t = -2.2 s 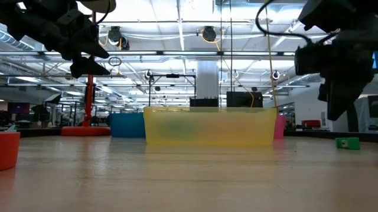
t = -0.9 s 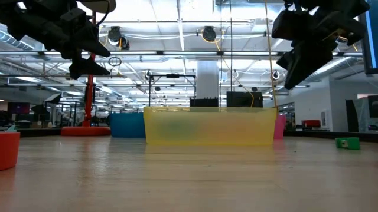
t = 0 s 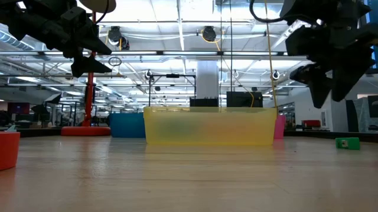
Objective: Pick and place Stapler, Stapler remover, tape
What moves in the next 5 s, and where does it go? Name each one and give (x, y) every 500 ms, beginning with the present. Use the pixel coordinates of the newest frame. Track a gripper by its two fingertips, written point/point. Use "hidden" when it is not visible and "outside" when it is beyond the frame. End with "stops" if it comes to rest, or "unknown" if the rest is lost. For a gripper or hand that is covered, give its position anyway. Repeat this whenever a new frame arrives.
small green stapler: (348, 143) (348, 143) (346, 143) (338, 138) (291, 104) (196, 39) (174, 47) (169, 44) (169, 44) (169, 46) (167, 52)
robot's left gripper: (112, 71)/(112, 54) (112, 71)/(112, 54) (112, 71)/(112, 55) (112, 71)/(112, 55) (114, 67)/(114, 50) (129, 36)/(127, 16) (154, 44)/(153, 24) (171, 54)/(172, 37) (172, 54)/(173, 39) (173, 44)/(173, 40) (172, 49)/(172, 45)
robot's right gripper: (335, 105)/(318, 109) (362, 130)/(339, 133) (365, 150)/(339, 150) (349, 151)/(342, 150) (301, 106)/(298, 107) (192, 41)/(193, 43) (170, 48)/(171, 50) (166, 44)/(166, 46) (165, 41)/(166, 44) (165, 38)/(165, 41) (166, 42)/(169, 52)

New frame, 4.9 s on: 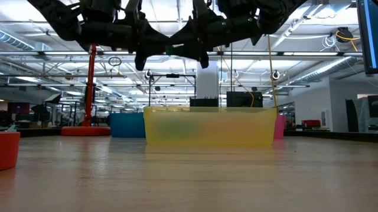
small green stapler: (169, 48) (161, 68) (172, 102) hidden hidden hidden hidden hidden hidden hidden hidden
robot's left gripper: (172, 47)/(173, 43) (164, 67)/(165, 65) (177, 100)/(178, 99) (181, 121)/(182, 121) (178, 119)/(183, 119) (165, 84)/(172, 77) (139, 77)/(141, 61) (98, 64)/(85, 29) (45, 102)/(47, 69) (7, 118)/(6, 86) outside/(13, 106)
robot's right gripper: (165, 41)/(168, 50) (173, 52)/(176, 61) (187, 53)/(191, 59) (191, 53)/(194, 59) (191, 53)/(194, 59) (202, 67)/(206, 76) (223, 70)/(227, 82) (223, 61)/(227, 73) (220, 62)/(224, 73) (219, 61)/(223, 71) (220, 62)/(222, 71)

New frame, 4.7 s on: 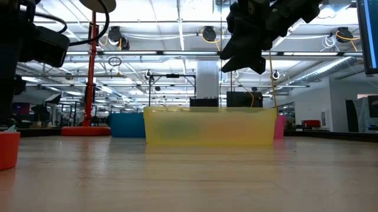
small yellow stapler: hidden hidden hidden hidden hidden (159, 82) (167, 104) hidden hidden hidden hidden
robot's left gripper: (7, 118)/(12, 87) outside/(12, 123) outside outside (83, 109)/(87, 104) (166, 77)/(169, 75) (166, 111)/(169, 111) (155, 118)/(158, 119) (150, 114)/(161, 115) (105, 85)/(119, 82) outside/(17, 109)

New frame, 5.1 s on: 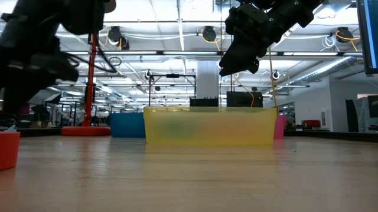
teal staple remover: (8, 134) (8, 134) (8, 134) (9, 134) (12, 132) (61, 94) (117, 52) (158, 23) (184, 16) (188, 20) (186, 22)
robot's left gripper: outside/(2, 117) outside outside outside outside (69, 109)/(73, 107) (145, 46)/(147, 43) (162, 37)/(163, 33) (187, 27)/(188, 23) (191, 32)/(191, 28) (190, 33)/(191, 29)
robot's right gripper: (219, 68)/(220, 75) (218, 67)/(220, 75) (218, 68)/(220, 75) (218, 68)/(220, 75) (218, 67)/(220, 74) (211, 59)/(213, 67) (194, 23)/(196, 34) outside/(191, 11) (186, 2)/(188, 17) (187, 10)/(188, 21) (188, 17)/(189, 20)

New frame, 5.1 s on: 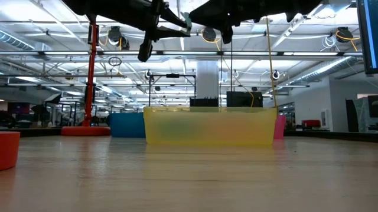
teal staple remover: (186, 23) (186, 23) (187, 27) (187, 29) (188, 33) (204, 70) (212, 81) hidden hidden hidden hidden
robot's left gripper: (190, 34)/(191, 29) (190, 33)/(192, 28) (188, 39)/(191, 29) (186, 47)/(191, 28) (186, 48)/(190, 28) (183, 52)/(188, 34) stops
robot's right gripper: (188, 18)/(188, 19) (188, 18)/(188, 18) (189, 23)/(189, 23) (190, 28)/(190, 28) (193, 37)/(193, 37) (199, 54)/(199, 54) (224, 92)/(224, 92) (228, 118)/(228, 118) (232, 121)/(232, 120) (273, 87)/(275, 91) (370, 84)/outside

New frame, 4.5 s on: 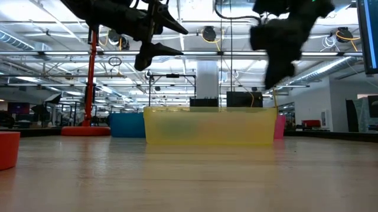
robot's left gripper: (182, 54)/(187, 35) (182, 53)/(187, 34) (182, 53)/(187, 34) (182, 53)/(187, 34) (181, 56)/(186, 37) (180, 56)/(186, 37) (180, 56)/(186, 38) (180, 57)/(186, 38) (177, 63)/(183, 46) (177, 64)/(184, 48) (177, 65)/(184, 49)
robot's right gripper: (264, 88)/(265, 91) (369, 84)/(377, 86) outside outside outside outside outside outside outside outside outside

